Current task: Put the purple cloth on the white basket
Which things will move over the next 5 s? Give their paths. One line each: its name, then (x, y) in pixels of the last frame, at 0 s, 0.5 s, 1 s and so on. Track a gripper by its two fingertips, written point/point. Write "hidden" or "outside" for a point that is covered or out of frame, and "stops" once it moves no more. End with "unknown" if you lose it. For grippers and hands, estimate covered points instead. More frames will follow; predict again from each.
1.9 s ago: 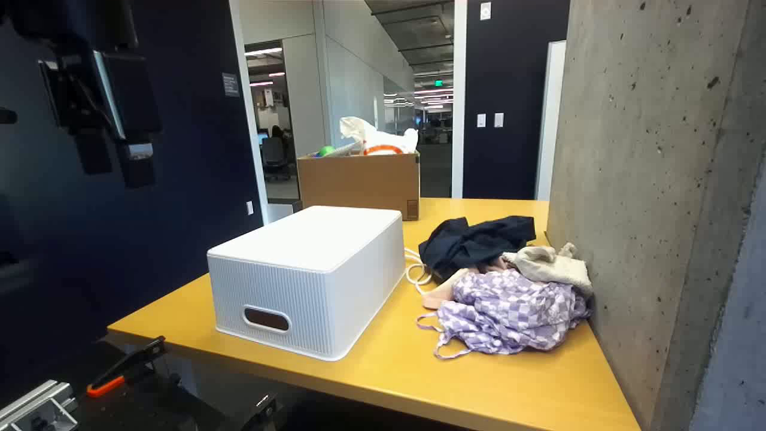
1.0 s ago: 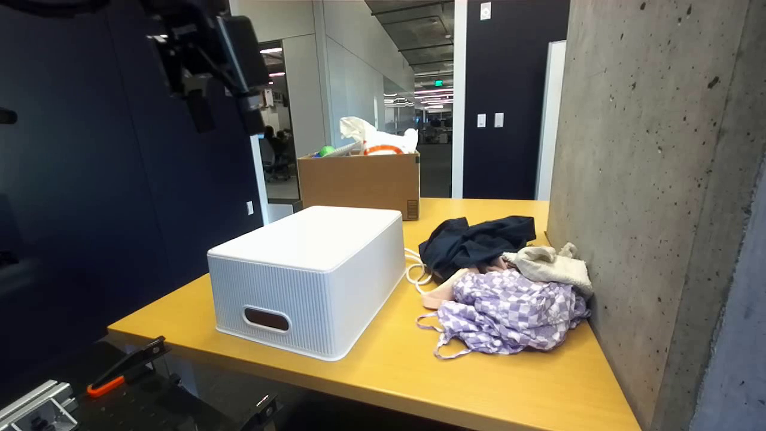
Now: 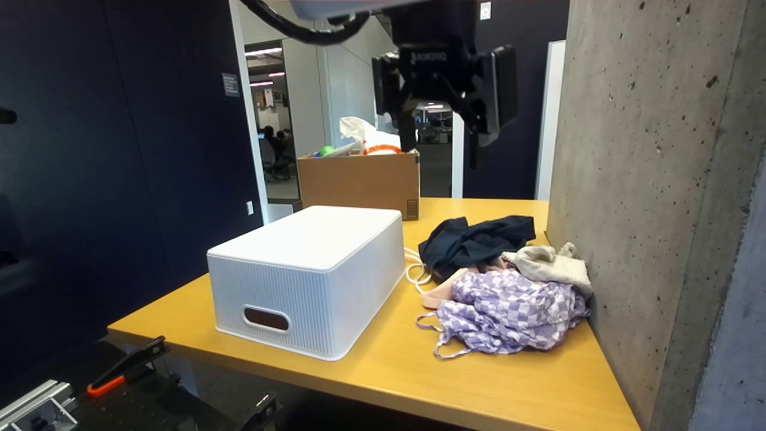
purple checkered cloth: (507, 311) (507, 311) (507, 311) (507, 312) (506, 314) (505, 315) (503, 317) (497, 308) (461, 276) (420, 230) (405, 212)
beige knit cloth: (552, 271) (552, 271) (552, 271) (552, 271) (552, 271) (552, 271) (552, 271) (549, 270) (532, 266) (505, 279) (497, 284)
pale pink cloth: (461, 287) (461, 287) (461, 287) (461, 287) (460, 288) (459, 289) (458, 290) (457, 287) hidden (445, 281) (441, 285)
gripper: (477, 169)/(413, 154) (497, 256)/(441, 235) (532, 291)/(475, 269) (549, 317)/(491, 296) (547, 324)/(490, 303) (510, 319)/(464, 301) (489, 320)/(470, 312) (471, 291)/(468, 290) (429, 207)/(426, 206) (412, 127)/(409, 127) (404, 103)/(401, 103)

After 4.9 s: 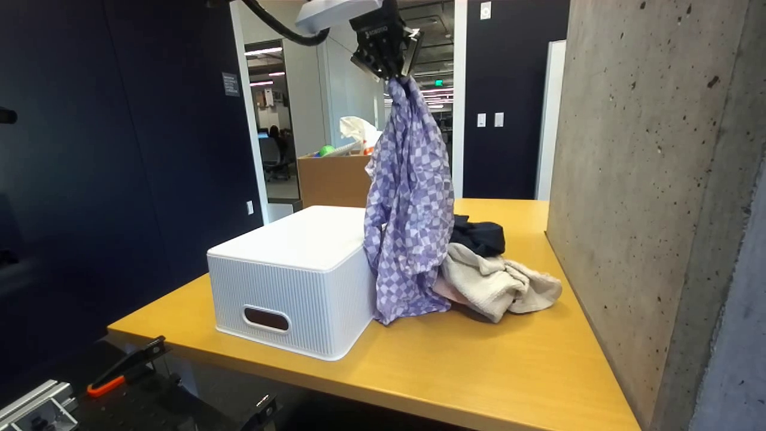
purple checkered cloth: (408, 211) (388, 220) (356, 206) (342, 211) (348, 231) stops
gripper: (406, 98)/(403, 98) (348, 130)/(345, 131) (287, 126)/(285, 126) (272, 139)/(266, 140) (278, 131)/(255, 138) (328, 120)/(291, 130) (355, 191)/(313, 194) (348, 211)/(306, 210) (350, 214)/(310, 212) (348, 217)/(327, 217) (352, 213)/(350, 213)

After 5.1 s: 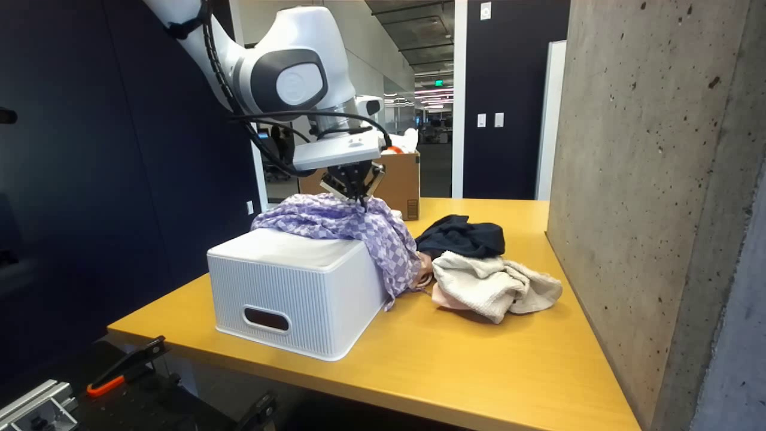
purple checkered cloth: (349, 231) (363, 224) (374, 219) (365, 212) (341, 201) (302, 203) (266, 210) (275, 232) (293, 248) stops
gripper: (362, 210)/(361, 211) (438, 170)/(437, 170) (418, 127)/(416, 127) (364, 113)/(363, 113) (277, 75)/(276, 76) (188, 103)/(186, 103) (119, 110)/(118, 110) (139, 128)/(126, 125) (240, 122)/(208, 117) (322, 169)/(281, 162) (361, 211)/(318, 207)

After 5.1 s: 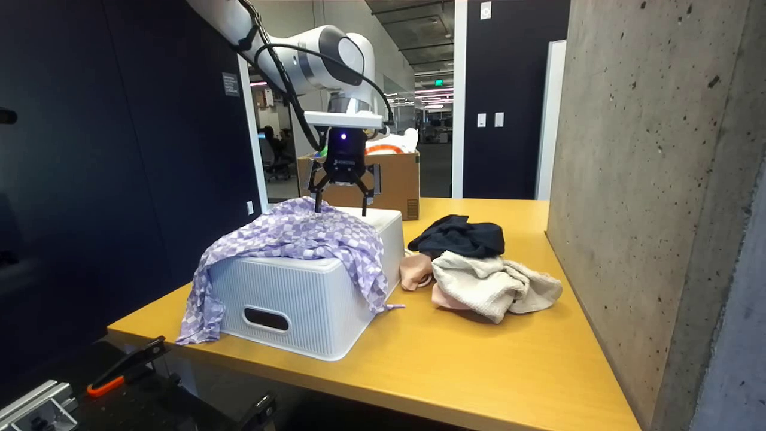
gripper: (363, 215)/(320, 212) (350, 201)/(309, 201) (350, 199)/(309, 200) (344, 186)/(304, 191) (344, 204)/(310, 214) (327, 208)/(308, 215) (317, 206)/(317, 207) (324, 205)/(315, 208) (324, 211)/(315, 213) (321, 211)/(321, 211) (337, 189)/(337, 189)

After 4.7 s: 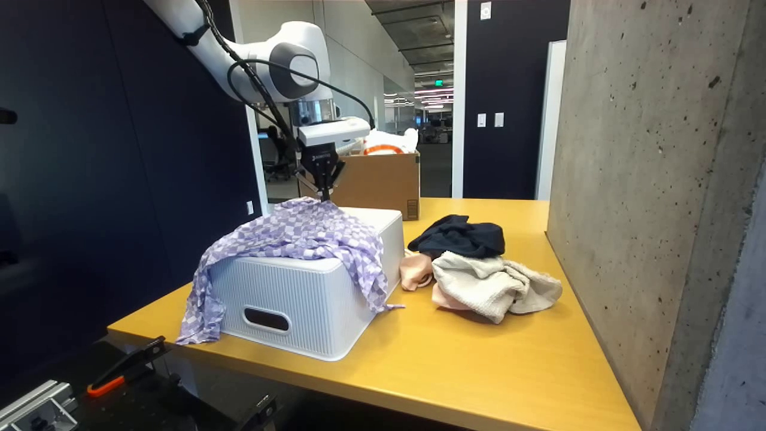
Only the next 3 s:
purple checkered cloth: (294, 247) (309, 236) (329, 229) stops
gripper: (326, 204)/(326, 204) (352, 177)/(351, 177) (386, 176)/(386, 176) (398, 191)/(398, 192) (400, 161)/(386, 171) (382, 103)/(350, 120) (353, 102)/(315, 117)

